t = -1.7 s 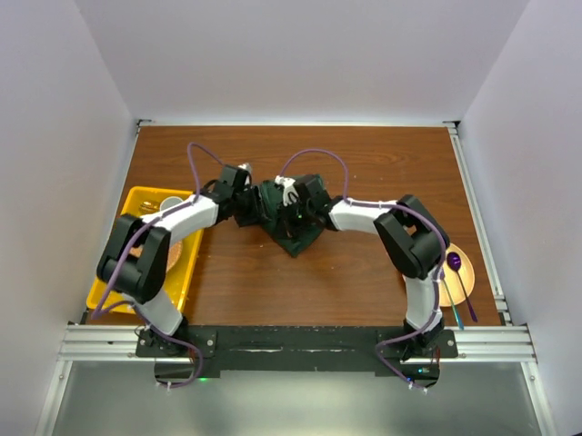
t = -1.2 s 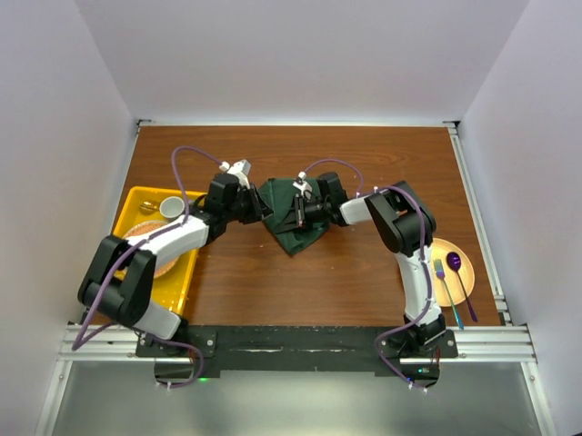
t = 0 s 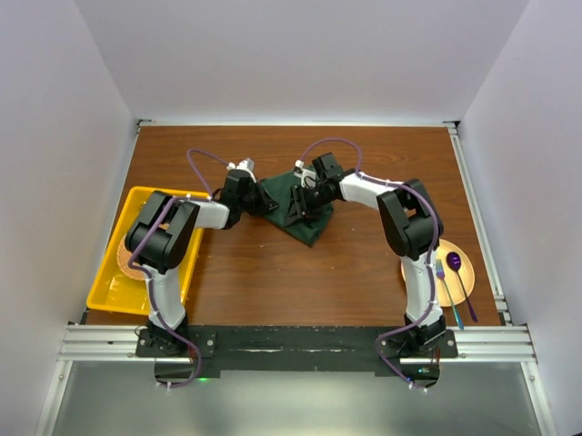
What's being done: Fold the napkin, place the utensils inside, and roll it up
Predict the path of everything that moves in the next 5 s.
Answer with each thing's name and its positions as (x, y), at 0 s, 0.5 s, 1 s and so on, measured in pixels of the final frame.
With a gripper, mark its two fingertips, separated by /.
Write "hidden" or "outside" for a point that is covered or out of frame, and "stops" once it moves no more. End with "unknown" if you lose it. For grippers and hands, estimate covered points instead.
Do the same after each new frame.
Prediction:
dark green cloth napkin: (298, 205) (298, 204) (298, 204) (298, 205) (299, 205) (299, 205) (300, 205) (300, 205) (299, 205) (296, 207) (289, 216)
robot's left gripper: (276, 205)/(276, 205) (276, 205)/(276, 205) (279, 209)/(280, 209) (287, 218)/(287, 218) (288, 215)/(288, 215) (288, 215)/(288, 215) (289, 214)/(289, 214) (289, 214)/(289, 214) (290, 214)/(290, 214) (287, 214)/(287, 214) (257, 197)/(261, 196)
robot's right gripper: (286, 225)/(293, 226) (299, 225)/(304, 223) (301, 227)/(302, 227) (300, 229)/(301, 229) (304, 225)/(314, 224) (314, 237)/(320, 234) (296, 227)/(310, 213) (289, 234)/(297, 224) (289, 236)/(297, 226) (288, 233)/(289, 232) (270, 247)/(272, 246)

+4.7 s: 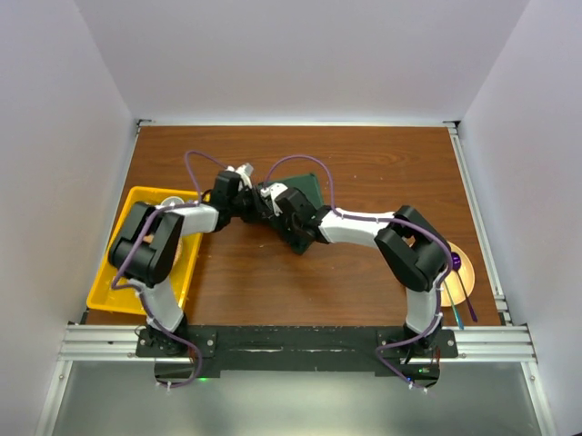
dark green cloth napkin: (294, 208) (284, 223) (287, 218) (290, 216) (291, 214) (292, 210) (292, 211) (291, 212) (290, 212) (288, 217) (291, 222)
robot's left gripper: (274, 214)/(274, 214) (251, 202)/(258, 200) (259, 215)/(262, 214) (268, 210)/(268, 210) (271, 206)/(271, 206) (270, 206)/(270, 206) (270, 205)/(270, 205) (271, 205)/(271, 205) (265, 209)/(265, 209) (262, 200)/(263, 200) (271, 213)/(271, 213)
robot's right gripper: (282, 237)/(284, 236) (270, 246)/(271, 246) (276, 239)/(277, 240) (278, 236)/(279, 237) (279, 233)/(281, 234) (283, 222)/(291, 224) (278, 227)/(293, 214) (281, 238)/(293, 223) (281, 234)/(283, 233) (278, 238)/(279, 239) (280, 243)/(281, 244)

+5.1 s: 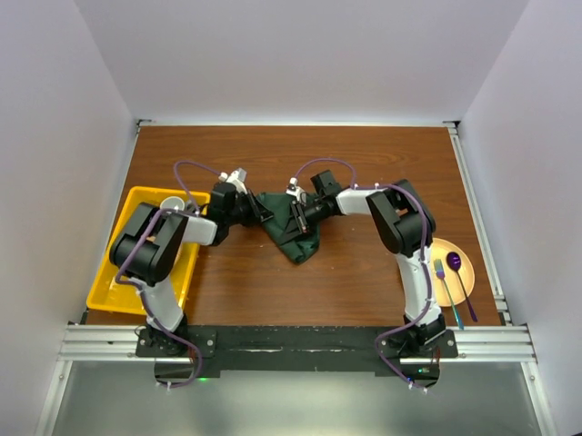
dark green cloth napkin: (292, 223) (296, 222) (298, 220) (300, 219) (299, 218) (299, 218) (299, 222) (294, 228) (305, 234) (305, 234) (302, 239)
robot's left gripper: (272, 214)/(272, 214) (280, 215)/(280, 215) (281, 215)/(281, 215) (282, 214)/(282, 214) (283, 214)/(283, 214) (284, 214)/(284, 214) (279, 215)/(279, 215) (261, 181)/(262, 181) (286, 206)/(287, 206) (286, 218)/(287, 218) (270, 212)/(275, 211)
robot's right gripper: (281, 244)/(283, 245) (288, 241)/(298, 238) (309, 247)/(320, 243) (314, 247)/(330, 239) (284, 234)/(300, 218) (285, 241)/(297, 227) (285, 237)/(289, 233) (282, 241)/(285, 241) (291, 243)/(293, 245) (293, 244)/(295, 246) (289, 250)/(291, 252)

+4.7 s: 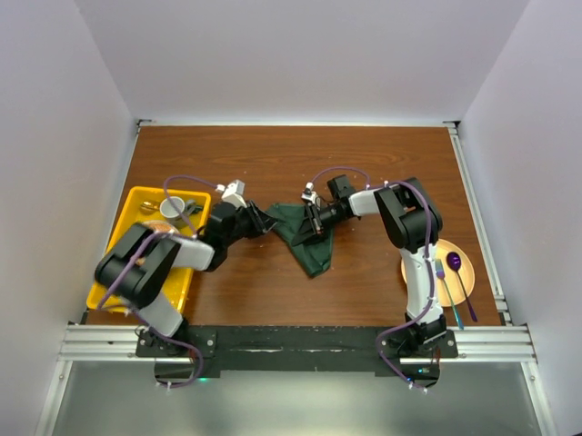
dark green cloth napkin: (305, 235) (299, 242) (303, 241) (303, 239) (301, 238) (292, 234) (286, 232) stops
robot's left gripper: (273, 220)/(276, 219) (276, 226)/(279, 225) (285, 222)/(285, 222) (284, 222)/(284, 222) (283, 222)/(283, 222) (250, 216)/(265, 209) (244, 238)/(264, 227) (256, 238)/(273, 225) (265, 224)/(265, 224) (268, 226)/(268, 226) (264, 217)/(264, 217)
robot's right gripper: (293, 246)/(295, 247) (287, 253)/(289, 254) (289, 251)/(296, 251) (288, 255)/(304, 239) (289, 252)/(299, 241) (283, 240)/(284, 240) stops

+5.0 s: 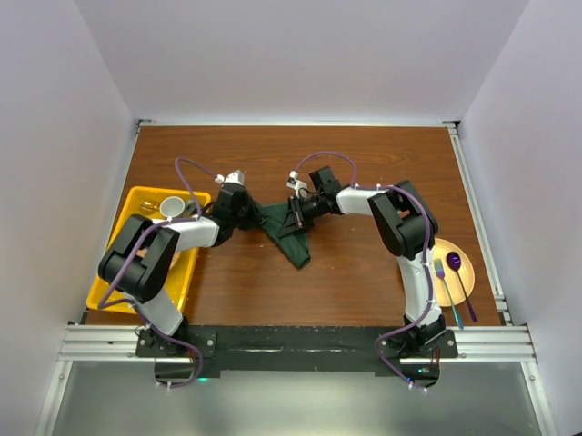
robot's left gripper: (264, 217)/(264, 217) (261, 215)/(261, 215) (262, 213)/(262, 213) (262, 214)/(262, 214) (262, 214)/(262, 214) (264, 213)/(264, 213) (267, 212)/(267, 212) (257, 198)/(263, 197) (265, 206)/(267, 205) (276, 207)/(276, 207) (277, 207)/(277, 207)
robot's right gripper: (280, 237)/(280, 238) (281, 239)/(281, 239) (281, 238)/(284, 238) (288, 234)/(303, 226) (277, 247)/(290, 226) (283, 250)/(293, 233) (285, 243)/(288, 239) (279, 238)/(281, 237) (283, 238)/(284, 239) (284, 239)/(285, 240) (289, 236)/(296, 237)

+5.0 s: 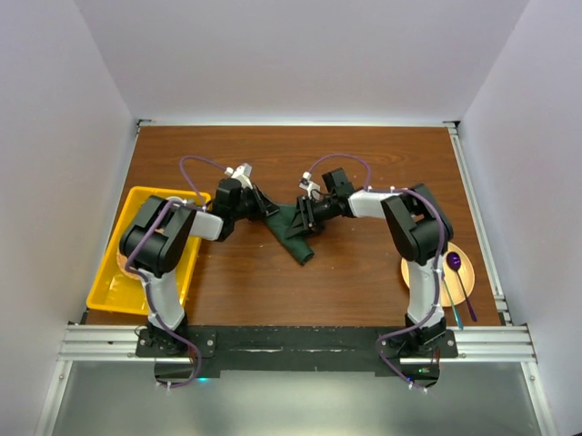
dark green cloth napkin: (289, 227) (287, 228) (283, 227) (283, 229) (284, 230) (281, 222) (286, 216) (287, 223) (287, 230) (285, 236) (282, 242)
robot's left gripper: (278, 208)/(278, 208) (277, 207)/(277, 207) (273, 203)/(278, 200) (240, 186)/(248, 181) (237, 205)/(245, 200) (240, 207)/(249, 202) (254, 200)/(261, 196) (275, 202)/(281, 200) (258, 222)/(277, 214) (261, 225)/(275, 219) (263, 227)/(264, 227)
robot's right gripper: (287, 236)/(293, 238) (300, 250)/(307, 249) (296, 239)/(314, 227) (275, 248)/(290, 233) (281, 243)/(294, 229) (278, 235)/(282, 231) (286, 229)/(289, 230) (292, 231)/(293, 234) (284, 241)/(286, 243) (282, 245)/(284, 246) (277, 251)/(285, 248)

